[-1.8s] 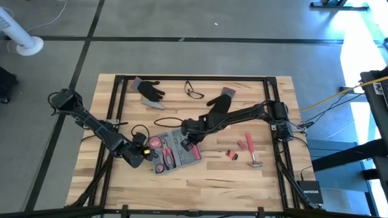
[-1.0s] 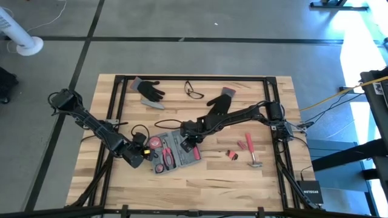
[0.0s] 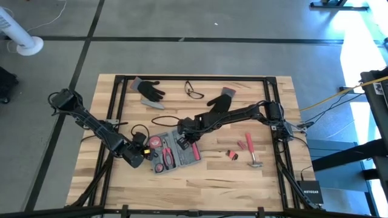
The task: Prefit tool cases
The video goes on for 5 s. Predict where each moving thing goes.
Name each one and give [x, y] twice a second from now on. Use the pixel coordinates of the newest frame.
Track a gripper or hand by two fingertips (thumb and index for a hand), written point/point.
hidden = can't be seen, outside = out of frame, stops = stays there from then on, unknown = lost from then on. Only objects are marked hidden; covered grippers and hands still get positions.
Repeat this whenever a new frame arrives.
robot's right gripper: [189, 140]/[189, 140] [186, 143]/[190, 141] [188, 142]/[190, 140] [189, 142]/[189, 142] [188, 144]/[188, 143] [187, 142]/[187, 142] [192, 127]/[192, 127] [195, 138]/[195, 138] [193, 142]/[193, 142] [189, 132]/[189, 132] [188, 137]/[188, 137]

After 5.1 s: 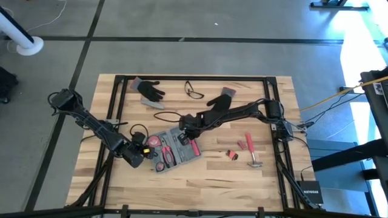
grey tool case: [173, 149] [173, 149] [173, 150] [173, 150] [176, 150] [182, 151] [185, 151] stops
robot's left gripper: [150, 151]/[153, 151] [150, 151]/[153, 151] [150, 151]/[153, 151] [150, 150]/[153, 151] [152, 152]/[155, 152] [158, 152]/[161, 152] [161, 153]/[164, 153] [160, 156]/[163, 156] stops
robot's right gripper: [188, 136]/[188, 136] [188, 136]/[188, 136] [188, 137]/[188, 137] [188, 132]/[188, 132] [186, 138]/[191, 133] [195, 139]/[200, 133] [201, 140]/[205, 134] [197, 143]/[201, 137] [193, 143]/[197, 136] [196, 145]/[200, 138] [197, 142]/[197, 141]

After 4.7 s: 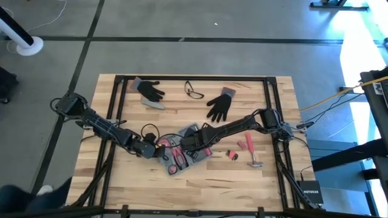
hand on the left: outside outside [31, 145]/[34, 149] [43, 124]/[48, 127] [56, 103]/[61, 106] [57, 95]/[61, 99] [58, 87]/[62, 93] [59, 71]/[62, 77] [66, 44]/[67, 51] [73, 27]/[72, 32] [76, 21]/[73, 25]
hand on the right: outside outside outside outside [45, 63]/[50, 68] [44, 63]/[47, 69] [43, 63]/[43, 71] [44, 50]/[40, 56] [59, 24]/[56, 30] [89, 18]/[86, 25] [111, 19]/[109, 27]
robot's left gripper: [160, 157]/[163, 157] [160, 157]/[163, 157] [160, 157]/[163, 157] [160, 157]/[163, 158] [160, 157]/[163, 158] [160, 157]/[163, 158] [160, 157]/[163, 158] [160, 157]/[162, 158] [162, 152]/[165, 153] [165, 143]/[167, 144] [165, 143]/[168, 143]
robot's right gripper: [196, 143]/[199, 138] [197, 142]/[197, 141] [196, 139]/[196, 139] [202, 138]/[202, 138] [197, 142]/[197, 142] [198, 144]/[200, 144] [199, 142]/[199, 142] [197, 146]/[198, 146] [198, 148]/[197, 141] [201, 153]/[199, 146] [202, 151]/[199, 145]

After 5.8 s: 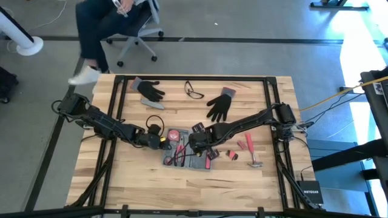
hand on the right: [120, 5]/[118, 12] [118, 7]/[116, 13] [115, 8]/[114, 15] [112, 11]/[111, 18] [109, 14]/[107, 20] [107, 13]/[105, 20] [108, 11]/[107, 18] [111, 8]/[111, 15] [115, 6]/[114, 12] stops
robot's left gripper: [165, 143]/[168, 144] [163, 145]/[166, 146] [159, 144]/[162, 145] [160, 146]/[162, 147] stops
robot's right gripper: [201, 143]/[200, 143] [200, 149]/[199, 148] [195, 154]/[196, 153] [195, 146]/[196, 146] [198, 149]/[199, 150] [199, 147]/[200, 147] [196, 149]/[198, 149] [196, 144]/[197, 145] [196, 149]/[198, 150] [198, 152]/[199, 152] [199, 151]/[201, 151]

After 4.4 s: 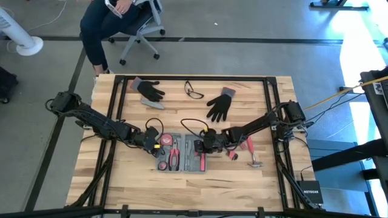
robot's right gripper: [197, 151]/[199, 151] [199, 151]/[201, 151] [198, 148]/[202, 147] [199, 146]/[203, 145] [199, 147]/[202, 147] [200, 145]/[200, 145] [198, 145]/[198, 145] [199, 145]/[200, 145] [200, 146]/[202, 145] [197, 144]/[198, 144] [196, 142]/[196, 142]

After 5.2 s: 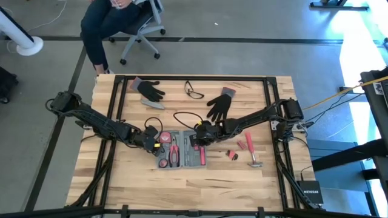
robot's right gripper: [197, 143]/[197, 143] [192, 142]/[192, 142] [194, 142]/[194, 142] [189, 141]/[189, 141] [191, 140]/[191, 140] [195, 141]/[195, 141] [189, 141]/[189, 141] [191, 148]/[191, 148] [192, 150]/[192, 150] [193, 148]/[193, 148] [197, 143]/[197, 143]

